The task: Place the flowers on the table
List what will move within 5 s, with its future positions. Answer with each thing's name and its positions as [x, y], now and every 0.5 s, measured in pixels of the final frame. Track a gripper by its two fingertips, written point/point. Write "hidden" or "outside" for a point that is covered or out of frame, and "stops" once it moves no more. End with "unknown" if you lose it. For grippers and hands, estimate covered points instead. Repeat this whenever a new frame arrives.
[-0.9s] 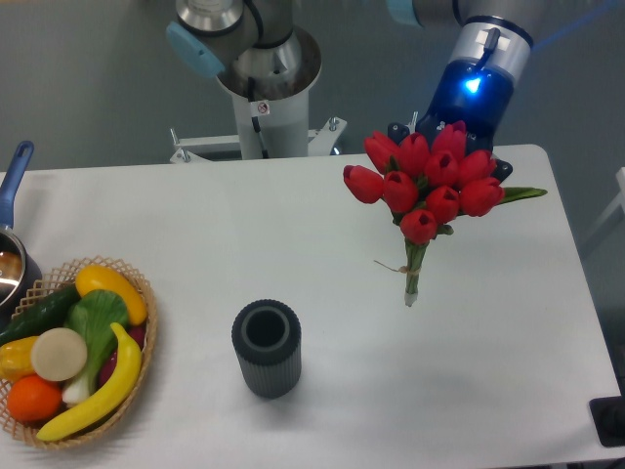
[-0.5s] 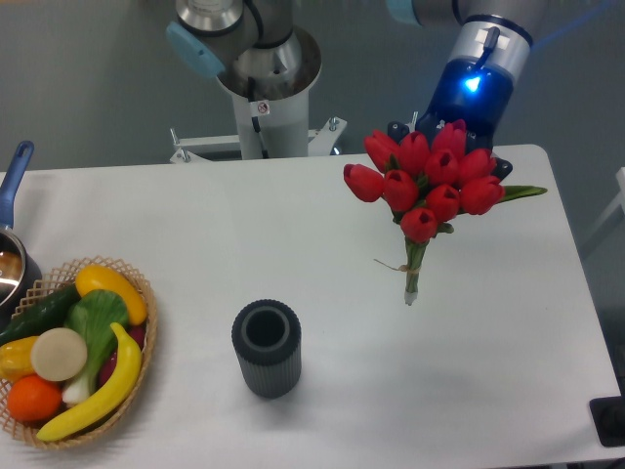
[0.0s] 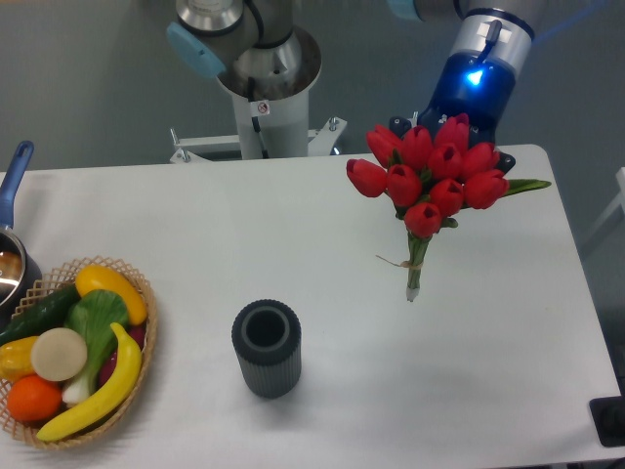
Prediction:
red tulip bouquet: [431, 189] [432, 188] [430, 200] [411, 229] [395, 255] [392, 266] [389, 278] [383, 282] [380, 288] [376, 292] [378, 298]
gripper: [433, 232]/[397, 218] [434, 231]/[398, 217] [454, 228]/[419, 220] [435, 241]/[403, 234] [422, 260]/[393, 252] [417, 270]/[393, 260] [410, 276]/[389, 264] [402, 280]/[382, 268] [400, 286]/[380, 274] [396, 292]/[375, 278] [408, 298]/[368, 268]

